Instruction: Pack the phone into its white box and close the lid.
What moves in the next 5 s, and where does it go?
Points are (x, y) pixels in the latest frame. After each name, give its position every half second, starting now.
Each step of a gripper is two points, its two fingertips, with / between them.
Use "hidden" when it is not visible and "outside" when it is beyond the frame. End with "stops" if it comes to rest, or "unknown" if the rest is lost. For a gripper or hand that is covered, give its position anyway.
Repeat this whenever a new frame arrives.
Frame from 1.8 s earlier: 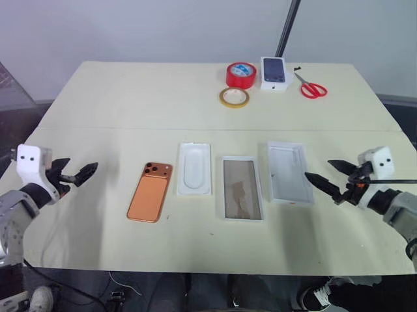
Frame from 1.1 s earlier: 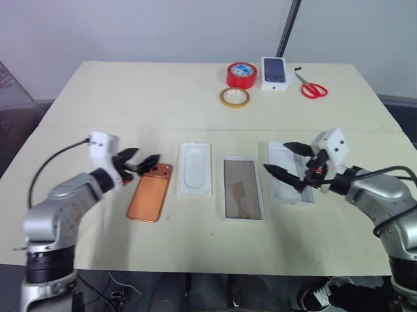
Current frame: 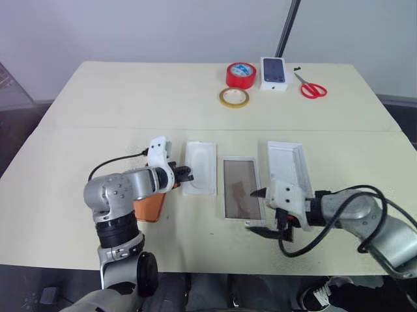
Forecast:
white insert tray: (200, 168) (183, 147) (181, 142) (201, 157) (216, 168) stops
white box base with brown interior: (242, 189) (229, 185) (219, 175) (216, 170) stops
left gripper: (194, 177)/(191, 170) (174, 157)/(172, 151) (172, 152)/(170, 146) (192, 168)/(191, 158) (212, 164)/(210, 162) (188, 146)/(164, 144) (169, 175)/(149, 157) (154, 184)/(138, 179) (150, 192)/(135, 194) (165, 197)/(147, 200) (167, 194)/(149, 198)
right gripper: (246, 228)/(250, 194) (227, 219)/(231, 205) (215, 206)/(220, 184) (224, 188)/(232, 157) (233, 178)/(242, 148) (230, 155)/(231, 153) (210, 156)/(212, 153) (184, 178)/(186, 175) (166, 197)/(167, 194) (167, 201)/(168, 198) (166, 202)/(168, 199)

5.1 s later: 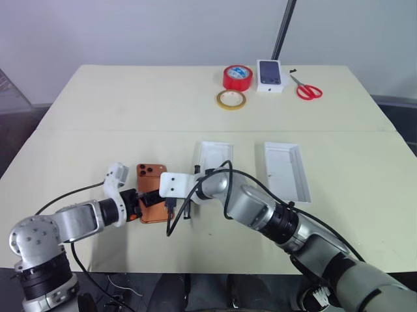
orange phone: (155, 193) (156, 190) (163, 164) (203, 161) (214, 165) (215, 167) (216, 170) (239, 176) (261, 183) (265, 185) (265, 185)
white insert tray: (215, 169) (215, 169) (215, 169) (215, 169) (215, 169) (216, 169) (216, 170) (239, 176) (261, 183) (266, 185) (266, 185)
white box base with brown interior: (215, 170) (215, 170) (215, 170) (215, 170) (215, 170) (216, 171) (216, 171) (239, 177) (261, 184) (266, 185) (266, 185)
white box lid with orange phone picture: (289, 173) (289, 173) (289, 173) (289, 173) (289, 173) (289, 173) (289, 173) (299, 175) (308, 176) (312, 177) (312, 174)
left gripper: (167, 194)/(149, 198) (155, 187)/(149, 191) (158, 160)/(155, 164) (199, 157)/(197, 159) (204, 160)/(202, 163) (197, 164)/(195, 166) (199, 166)/(198, 168) (218, 174)/(216, 175) (236, 181)/(235, 183) (216, 187)/(214, 188) (216, 195)/(214, 196)
right gripper: (166, 202)/(167, 199) (167, 202)/(168, 198) (195, 171)/(196, 169) (244, 160)/(246, 158) (249, 163)/(250, 161) (242, 168)/(243, 166) (231, 172)/(233, 170) (256, 181)/(260, 174) (281, 189)/(288, 178) (287, 183)/(300, 172) (289, 180)/(296, 177)

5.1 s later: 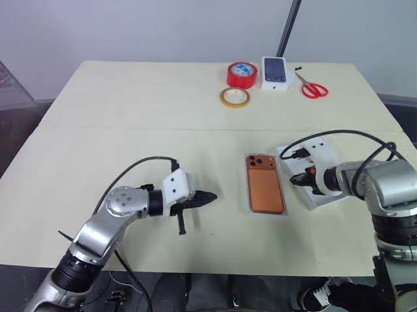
white box lid with orange phone picture: (312, 174) (276, 140) (224, 164) (247, 174) (251, 176) (259, 175) (268, 181) (267, 181) stops
left gripper: (217, 196)/(216, 198) (195, 169)/(193, 171) (202, 161)/(201, 163) (243, 164)/(242, 166) (227, 155)/(225, 157) (236, 174)/(235, 175) (244, 179)/(242, 180) (242, 175)/(241, 176) (241, 170)/(239, 172) (231, 162)/(230, 163) (220, 157)/(219, 159)
right gripper: (290, 180)/(295, 178) (263, 140)/(267, 142) (220, 151)/(225, 153) (277, 146)/(279, 145) (285, 159)/(286, 157) (274, 159)/(276, 156) (282, 171)/(283, 168) (287, 172)/(288, 169) (292, 172)/(293, 170) (284, 174)/(285, 172) (270, 177)/(272, 175)

